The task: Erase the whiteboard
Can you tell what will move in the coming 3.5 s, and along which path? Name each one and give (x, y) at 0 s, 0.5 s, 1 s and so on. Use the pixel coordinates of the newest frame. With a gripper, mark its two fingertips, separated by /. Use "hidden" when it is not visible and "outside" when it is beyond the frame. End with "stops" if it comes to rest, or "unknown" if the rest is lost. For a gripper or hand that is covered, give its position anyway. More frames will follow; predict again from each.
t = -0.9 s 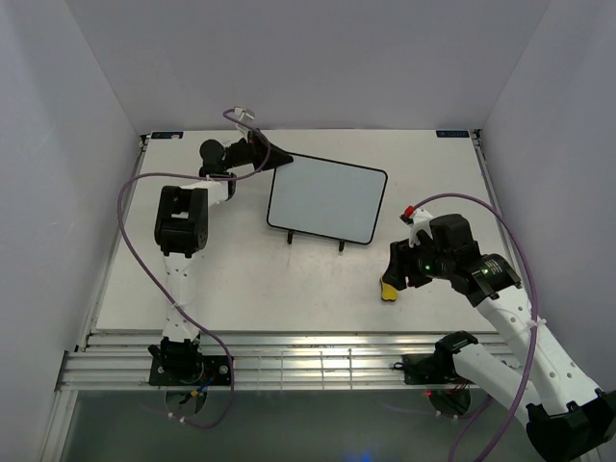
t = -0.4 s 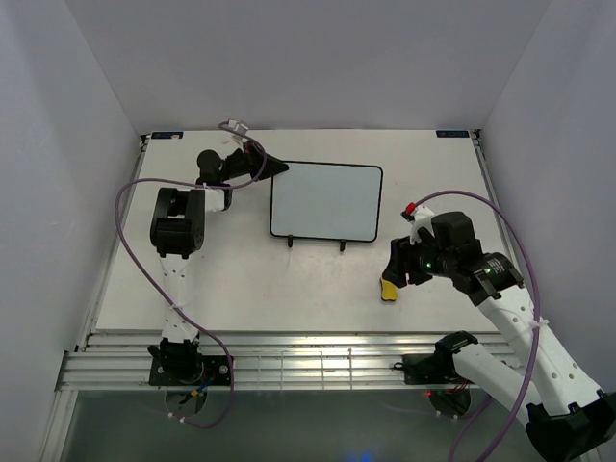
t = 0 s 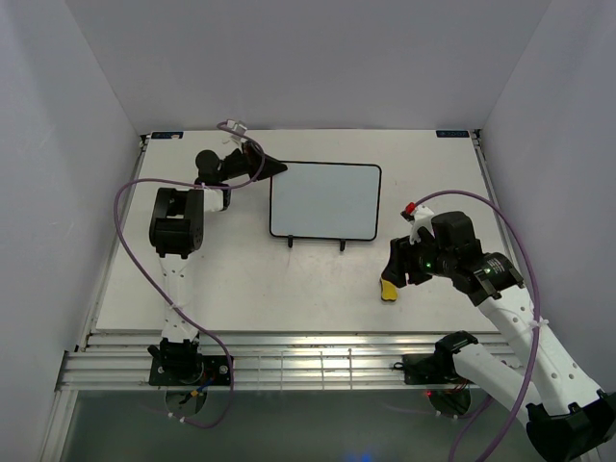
robot's left gripper: (285, 167)/(285, 168) (276, 167)/(276, 168) (267, 160)/(271, 173) (244, 144)/(255, 152) (190, 171)/(218, 164) (176, 226)/(210, 225) (156, 226)/(194, 222) (157, 228)/(194, 223)
robot's right gripper: (383, 274)/(399, 267) (382, 274)/(399, 267) (380, 277)/(398, 270) (377, 265)/(403, 257) (407, 242)/(441, 240) (443, 244)/(481, 244) (446, 248)/(485, 248) (448, 248)/(488, 248)

